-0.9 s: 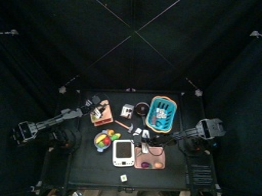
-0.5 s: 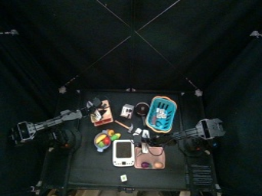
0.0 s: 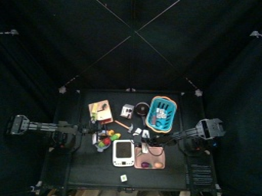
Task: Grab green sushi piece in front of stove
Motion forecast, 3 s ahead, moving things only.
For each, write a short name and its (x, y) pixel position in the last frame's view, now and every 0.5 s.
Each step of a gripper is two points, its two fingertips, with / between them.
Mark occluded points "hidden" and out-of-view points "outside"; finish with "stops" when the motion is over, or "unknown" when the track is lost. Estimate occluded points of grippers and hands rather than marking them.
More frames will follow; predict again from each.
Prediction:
left gripper: (105, 135)/(105, 126) (108, 158)/(111, 149) (114, 170)/(118, 161) (121, 178)/(125, 169) (123, 179)/(127, 171) (124, 180)/(127, 172) (124, 181)/(127, 173)

